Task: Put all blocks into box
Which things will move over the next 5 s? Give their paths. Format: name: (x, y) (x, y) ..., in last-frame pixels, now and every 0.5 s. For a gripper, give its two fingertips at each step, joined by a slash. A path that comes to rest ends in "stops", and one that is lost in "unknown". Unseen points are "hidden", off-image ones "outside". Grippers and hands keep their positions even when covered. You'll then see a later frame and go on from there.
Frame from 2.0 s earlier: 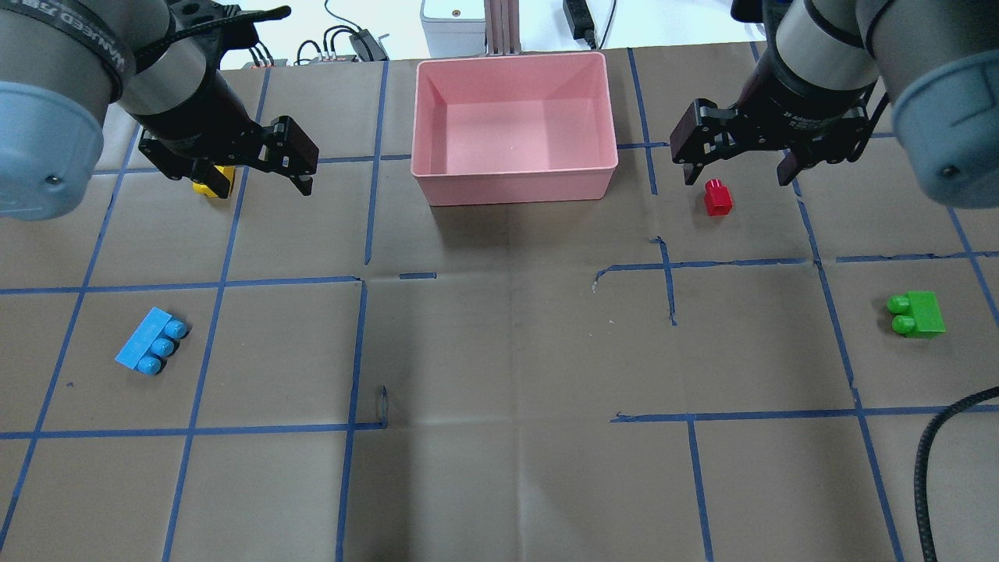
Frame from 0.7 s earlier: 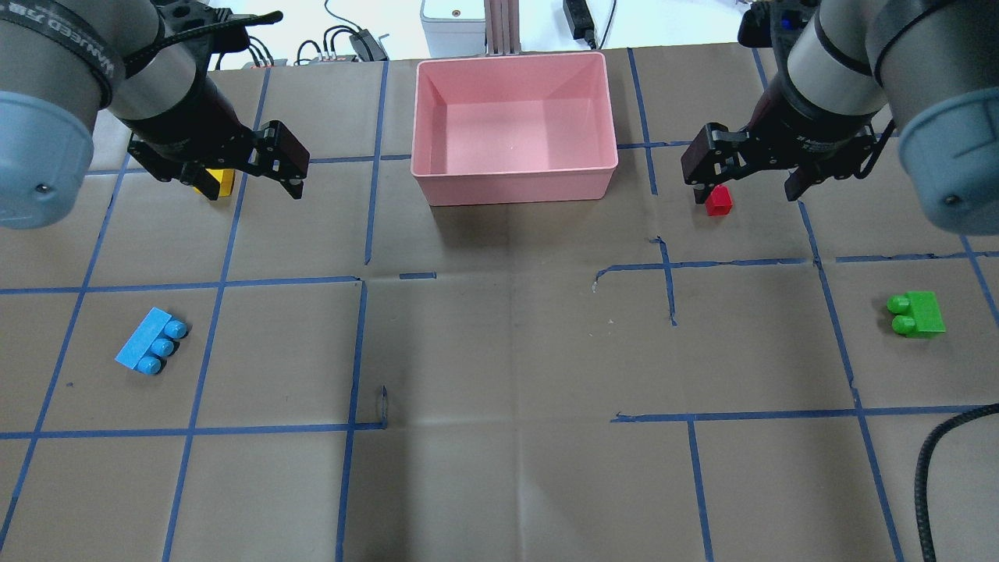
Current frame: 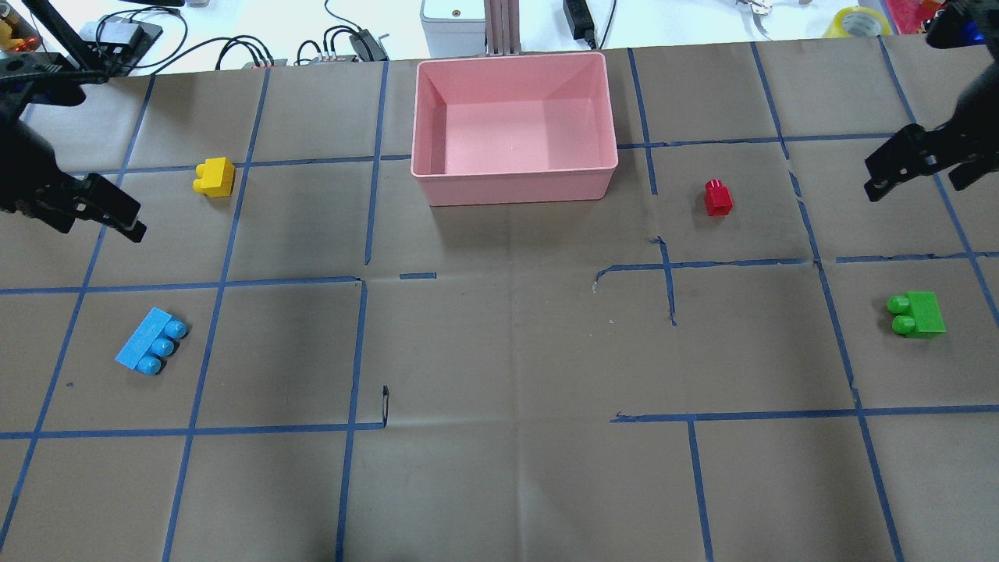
blue block: (151, 340) (151, 340) (151, 340) (151, 340) (151, 340) (151, 340) (151, 340) (151, 340) (151, 340) (148, 340) (91, 303)
green block: (916, 314) (916, 314) (916, 314) (916, 314) (916, 314) (916, 314) (917, 314) (918, 314) (937, 315) (994, 237) (890, 94)
robot's left gripper: (86, 225)/(152, 232) (20, 277)/(78, 289) (40, 284)/(90, 309) (94, 305)/(137, 334) (123, 306)/(162, 334) (136, 310)/(175, 336) (143, 318)/(180, 344) (146, 322)/(181, 346) (153, 328)/(178, 346) (149, 327)/(173, 344) (98, 294)/(127, 309)
robot's right gripper: (871, 192)/(951, 182) (948, 238)/outside (915, 272)/(978, 268) (914, 275)/(976, 274) (906, 290)/(968, 289) (892, 301)/(950, 301) (888, 311)/(945, 311) (903, 321)/(943, 320) (938, 302)/(980, 300) (980, 199)/outside (838, 94)/(889, 91)

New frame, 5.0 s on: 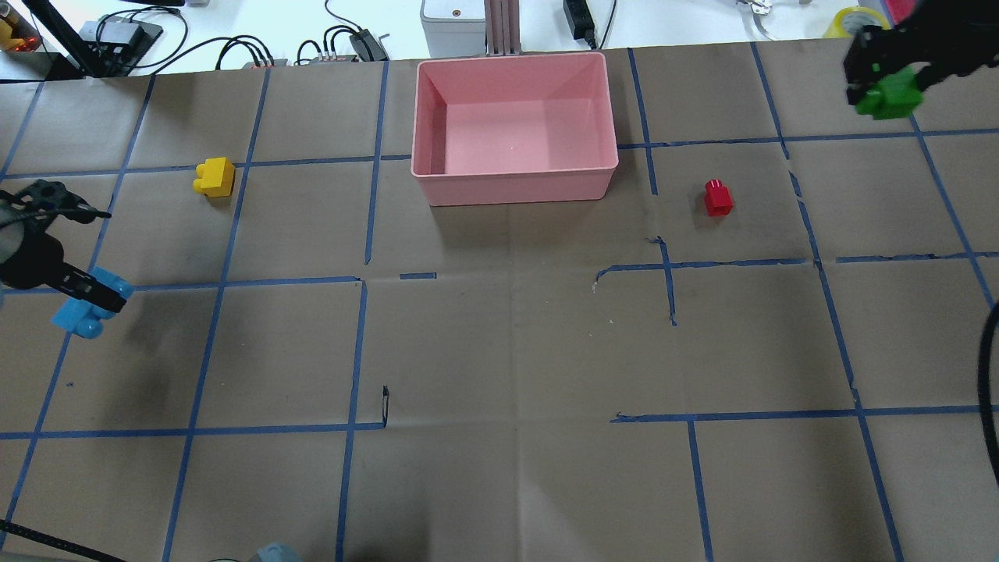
blue block: (91, 303) (30, 236) (50, 194) (140, 136) (278, 73) (404, 75) (473, 111) (471, 126) (454, 139) stops
green block: (890, 94) (664, 55) (526, 62) (527, 106) (529, 136) stops
robot's left gripper: (98, 294)/(127, 309) (11, 228)/(49, 231) (42, 191)/(84, 188) (153, 116)/(194, 110) (259, 76)/(297, 68) (380, 76)/(417, 67) (453, 107)/(487, 100) (459, 118)/(495, 111) (427, 82)/(481, 72) (324, 50)/(384, 40) (211, 66)/(270, 58)
robot's right gripper: (838, 94)/(889, 91) (612, 53)/(655, 58) (504, 58)/(542, 70) (489, 56)/(539, 71) (529, 54)/(587, 65) (656, 63)/(721, 62) (699, 112)/(761, 108) (706, 141)/(763, 137) (690, 182)/(740, 177) (693, 201)/(742, 196) (708, 207)/(739, 204)

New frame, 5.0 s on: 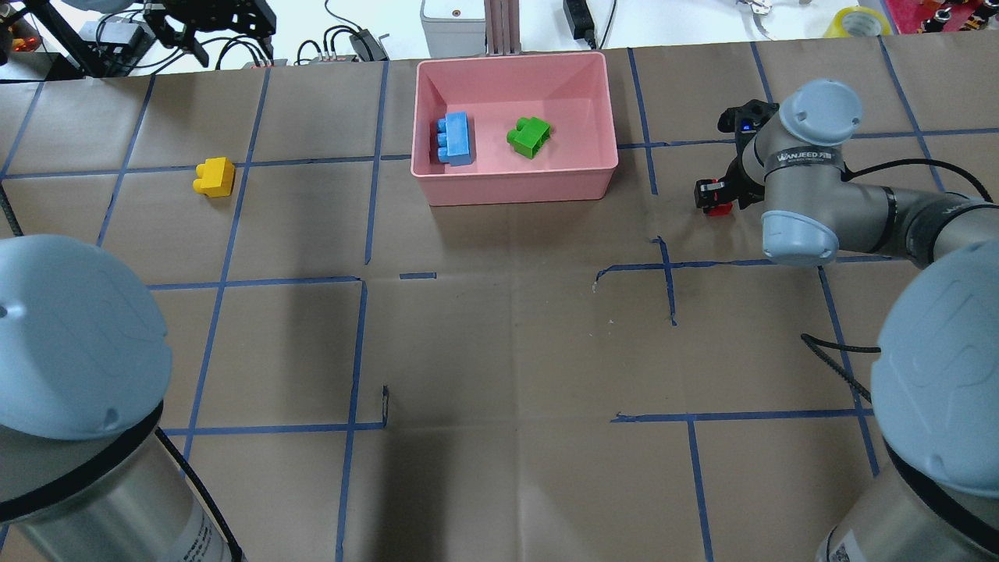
red block: (716, 197) (720, 197) (734, 112) (616, 88) (532, 90) (521, 129) stops
yellow block: (214, 178) (214, 178) (214, 178) (214, 178) (214, 178) (214, 178) (207, 170) (187, 145) (196, 118) (263, 89) (331, 59)
robot's left gripper: (211, 66)/(270, 58) (126, 98)/(183, 85) (127, 124)/(180, 113) (164, 160)/(212, 154) (185, 187)/(232, 183) (190, 188)/(235, 184) (200, 188)/(231, 185) (194, 180)/(224, 178) (151, 125)/(184, 122) (180, 87)/(216, 84) (325, 76)/(363, 68)
robot's right gripper: (708, 207)/(739, 204) (721, 199)/(740, 197) (716, 127)/(738, 125) (582, 87)/(602, 86) (519, 83)/(538, 83) (509, 83)/(554, 83) (537, 73)/(594, 73) (608, 101)/(680, 94) (637, 174)/(716, 166) (648, 206)/(730, 201) (665, 203)/(747, 200)

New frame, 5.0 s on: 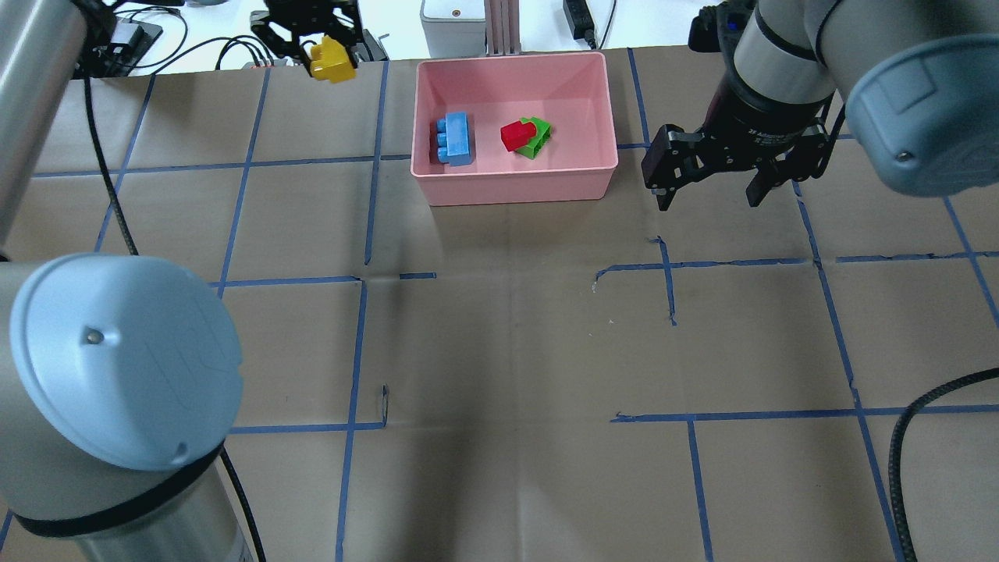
yellow block: (331, 59) (423, 84) (460, 109) (495, 139) stops
robot's left gripper: (325, 76)/(363, 68) (417, 103)/(453, 96) (441, 117)/(476, 110) (418, 91)/(473, 83) (333, 82)/(397, 78) (259, 128)/(330, 131) (242, 141)/(315, 146) stops
robot's right gripper: (665, 203)/(747, 200) (670, 201)/(752, 199) (670, 203)/(752, 200) (670, 203)/(752, 200) (681, 198)/(764, 194) (690, 187)/(774, 184) (704, 178)/(788, 176) stops

